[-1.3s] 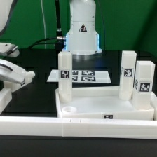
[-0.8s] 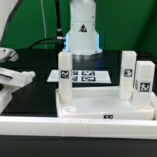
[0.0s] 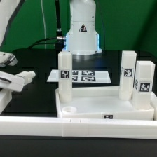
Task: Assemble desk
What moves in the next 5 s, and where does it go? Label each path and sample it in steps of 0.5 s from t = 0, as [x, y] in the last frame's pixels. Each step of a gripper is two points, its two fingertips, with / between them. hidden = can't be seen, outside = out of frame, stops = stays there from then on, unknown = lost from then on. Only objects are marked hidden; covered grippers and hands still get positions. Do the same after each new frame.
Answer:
white desk leg: [19, 81] [18, 73] [17, 65] [16, 57] [23, 57] [28, 62] [35, 64] [40, 66] [62, 68] [69, 71] [66, 77]
gripper: [3, 83]/[13, 85] [3, 80]/[10, 82] outside/[8, 59] [2, 55]/[11, 57] [9, 50]/[19, 51] [19, 43]/[31, 44] [20, 43]/[33, 44] [38, 39]/[52, 40] [59, 39]/[73, 40] [64, 44]/[79, 44] [62, 51]/[75, 52]

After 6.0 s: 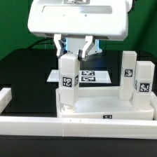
white desk leg: [70, 82] [69, 83] [68, 84] [68, 84] [68, 84] [68, 84] [67, 84] [65, 84] [64, 84] stops
gripper: [65, 58]/[79, 59] [64, 60]/[78, 61] [57, 59]/[85, 62] [48, 51]/[79, 53] [45, 45]/[77, 47] [48, 55]/[79, 56] [47, 61]/[77, 63] [57, 64]/[73, 65] [58, 64]/[71, 65] [60, 63]/[69, 66] [62, 63]/[64, 67]

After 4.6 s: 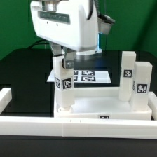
white desk top with attached legs: [102, 101] [101, 100] [99, 100] [99, 100] [99, 100] [99, 100] [98, 100] stops
gripper: [60, 63]/[68, 66] [62, 64]/[63, 67] [64, 63]/[63, 70] [59, 63]/[72, 70] [53, 64]/[79, 68] [47, 66]/[79, 67] [54, 66]/[69, 67] [53, 66]/[67, 67] [53, 66]/[62, 68] [57, 66]/[58, 70] [56, 65]/[61, 72]

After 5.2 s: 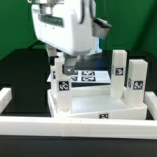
white desk leg: [64, 85] [64, 85] [64, 85] [61, 85] [57, 84] [54, 84] stops
white desk top with attached legs: [97, 99] [97, 99] [97, 99] [95, 99] [93, 100] [94, 102] [95, 103] stops
gripper: [55, 65]/[66, 72] [53, 66]/[80, 71] [46, 67]/[78, 69] [49, 68]/[70, 69] [52, 68]/[66, 69] [47, 67]/[57, 70] [49, 67]/[53, 71] [49, 66]/[51, 72] [48, 66]/[63, 74] [43, 67]/[70, 72] [40, 69]/[71, 71]

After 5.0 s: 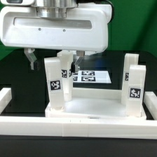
white desk leg: [55, 85] [54, 85] [51, 85] [45, 85] [44, 85] [46, 86] [47, 86] [47, 86] [47, 86] [47, 86] [44, 86]
white desk top with attached legs: [96, 103] [95, 102] [88, 101] [85, 102] [85, 102] [87, 102] [88, 103] [88, 103] [88, 103] [88, 103] [79, 101]
gripper: [40, 69]/[71, 71] [39, 70]/[66, 70] [45, 70]/[59, 70] [38, 69]/[50, 72] [39, 68]/[45, 72] [44, 69]/[44, 73] [45, 67]/[46, 75] [38, 68]/[55, 76] [32, 71]/[62, 75] [28, 71]/[61, 73] [36, 72]/[51, 73]

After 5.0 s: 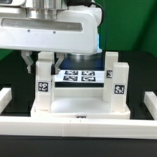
white desk leg: [44, 86] [44, 87] [45, 87] [45, 87] [45, 88] [45, 88] [45, 88] [45, 88] [42, 87] [39, 87] [38, 87]
gripper: [36, 72]/[51, 73] [35, 71]/[48, 73] [36, 71]/[42, 75] [37, 71]/[35, 76] [39, 70]/[36, 78] [38, 70]/[56, 77] [35, 73]/[62, 78] [26, 74]/[58, 76] [35, 75]/[49, 76] [32, 74]/[43, 77] [32, 73]/[35, 77]

